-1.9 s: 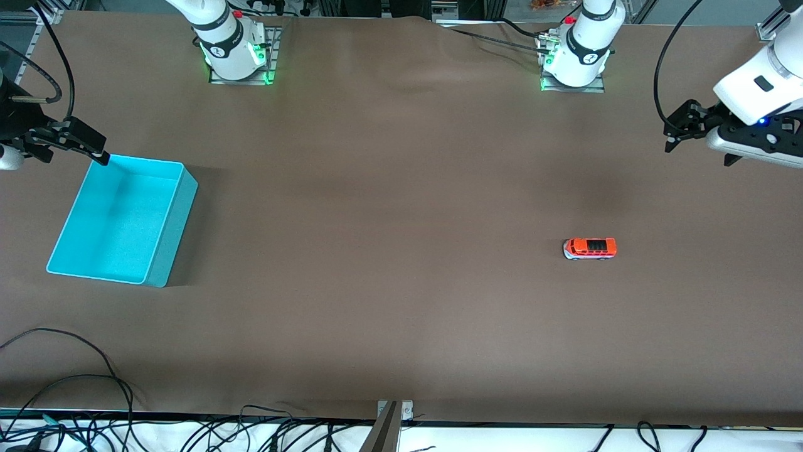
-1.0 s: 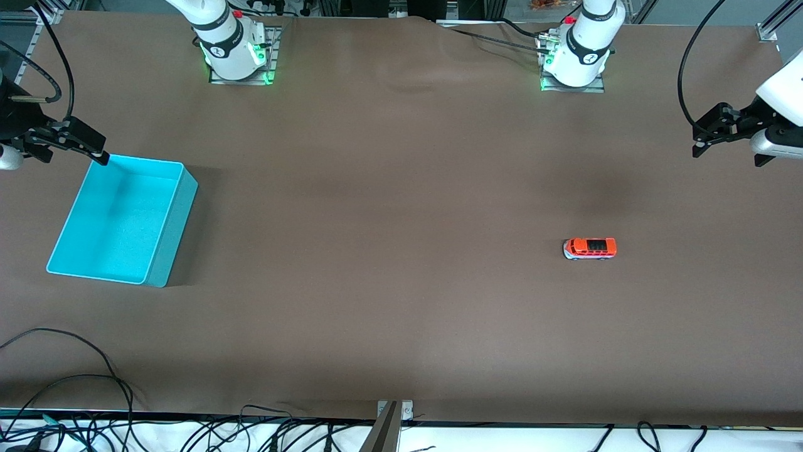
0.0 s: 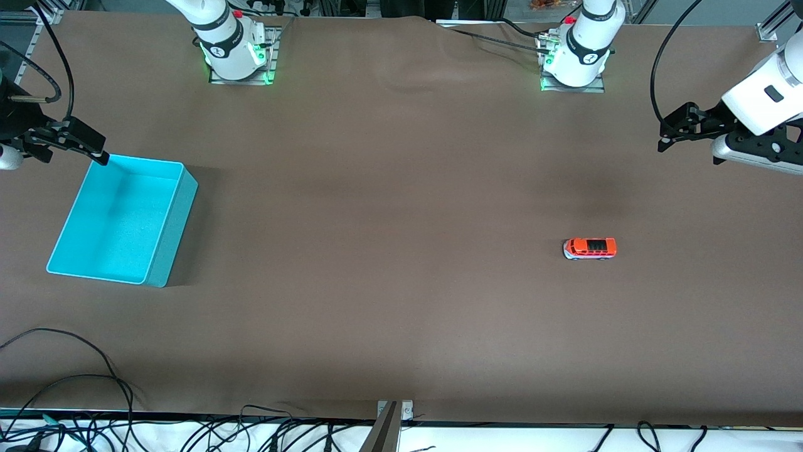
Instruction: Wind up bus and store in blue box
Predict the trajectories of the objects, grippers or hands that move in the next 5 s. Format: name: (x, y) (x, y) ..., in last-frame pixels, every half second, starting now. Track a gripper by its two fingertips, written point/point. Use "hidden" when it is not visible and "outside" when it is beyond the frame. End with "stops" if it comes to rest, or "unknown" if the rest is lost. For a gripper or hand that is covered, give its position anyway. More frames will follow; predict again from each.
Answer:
robot's left gripper: (662, 147)/(712, 158) (662, 146)/(712, 158) (661, 149)/(711, 160) (657, 148)/(706, 160) (637, 165)/(675, 190) (624, 194)/(645, 229) (608, 211)/(620, 247) (601, 217)/(607, 251) (591, 230)/(595, 262) (585, 233)/(587, 262) (587, 238)/(589, 256)

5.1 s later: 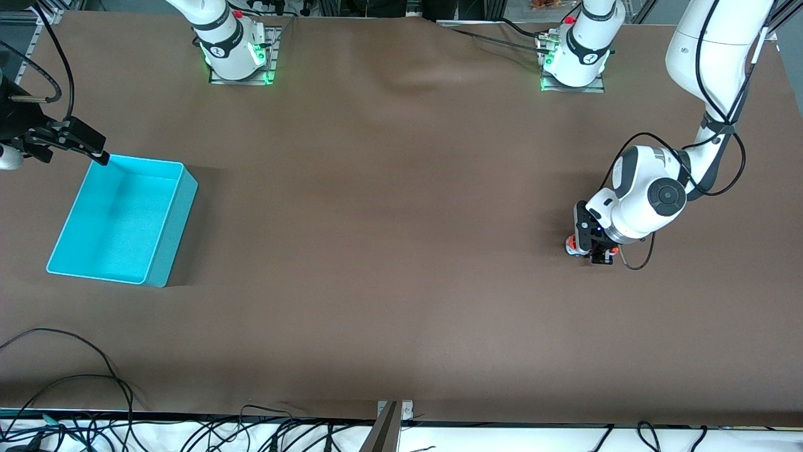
orange toy bus: (592, 247) (593, 246) (621, 245) (656, 239) (667, 236) (673, 236) (673, 236) (677, 236) (681, 236) (647, 235) (587, 235)
robot's left gripper: (587, 238)/(589, 255) (589, 238)/(591, 255) (616, 236)/(618, 254) (652, 231)/(655, 249) (663, 230)/(666, 247) (668, 230)/(671, 247) (669, 230)/(671, 247) (673, 230)/(676, 247) (677, 230)/(680, 247) (678, 227)/(683, 248) (692, 212)/(699, 245)

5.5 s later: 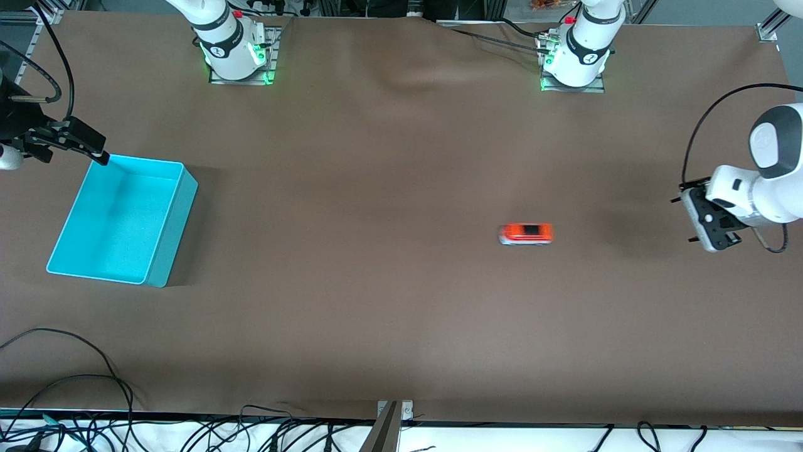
orange toy bus: (526, 234) (358, 234) (210, 236) stops
robot's left gripper: (676, 202)/(692, 238) (636, 207)/(661, 240) (616, 207)/(655, 234) (607, 206)/(655, 223) (635, 186)/(686, 199) (665, 173)/(718, 181) (660, 148)/(713, 156) (647, 142)/(699, 152) stops
robot's right gripper: (52, 158)/(104, 160) (52, 158)/(104, 160) (52, 158)/(104, 160) (53, 158)/(104, 160) (54, 157)/(106, 159) (66, 159)/(116, 161) (79, 164)/(128, 165) (114, 179)/(160, 178) (144, 196)/(185, 195) (169, 204)/(207, 203) (188, 209)/(223, 208)

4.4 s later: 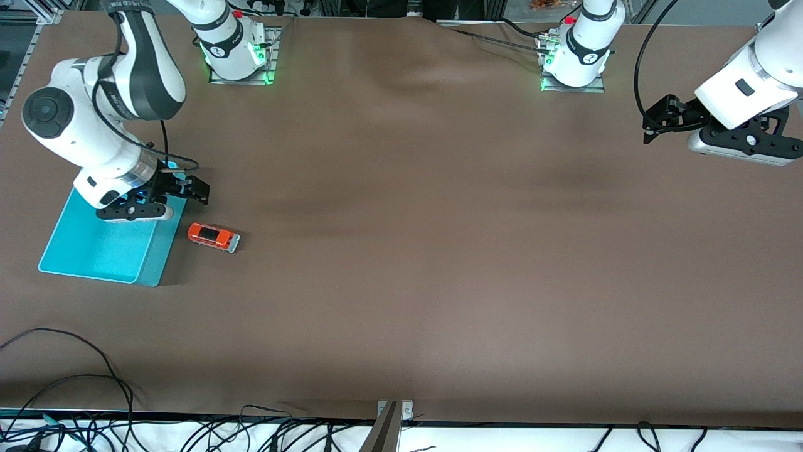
orange toy bus: (213, 237) (213, 237) (213, 237) (213, 237) (213, 237) (213, 237) (212, 237) (212, 236) (206, 233) (182, 225) (123, 210)
robot's left gripper: (648, 138)/(700, 148) (648, 138)/(700, 148) (657, 138)/(710, 147) (677, 138)/(731, 145) (669, 139)/(723, 147) (665, 140)/(718, 148) (668, 141)/(721, 149) (667, 142)/(720, 150) stops
robot's right gripper: (166, 203)/(204, 201) (186, 209)/(221, 208) (194, 209)/(224, 218) (201, 212)/(218, 235) (208, 209)/(213, 238) (208, 213)/(211, 243) (205, 218)/(207, 247) (208, 221)/(211, 249) (202, 232)/(205, 249) (175, 223)/(186, 238) (104, 213)/(125, 221)

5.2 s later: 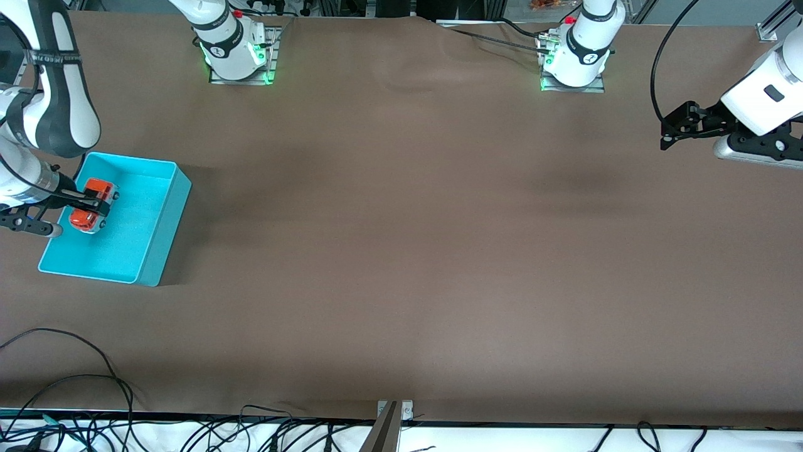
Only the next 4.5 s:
orange toy bus: (93, 205) (108, 206) (114, 205) stops
robot's left gripper: (664, 144)/(717, 153) (671, 146)/(725, 153) (683, 148)/(737, 154) (700, 149)/(756, 153) stops
robot's right gripper: (85, 208)/(106, 213) (99, 210)/(120, 213) (106, 209)/(126, 212) (106, 211)/(136, 215) (94, 210)/(131, 214) (70, 199)/(112, 203) (56, 165)/(97, 172) (63, 148)/(105, 153) (107, 157)/(150, 163) (105, 159)/(147, 165)

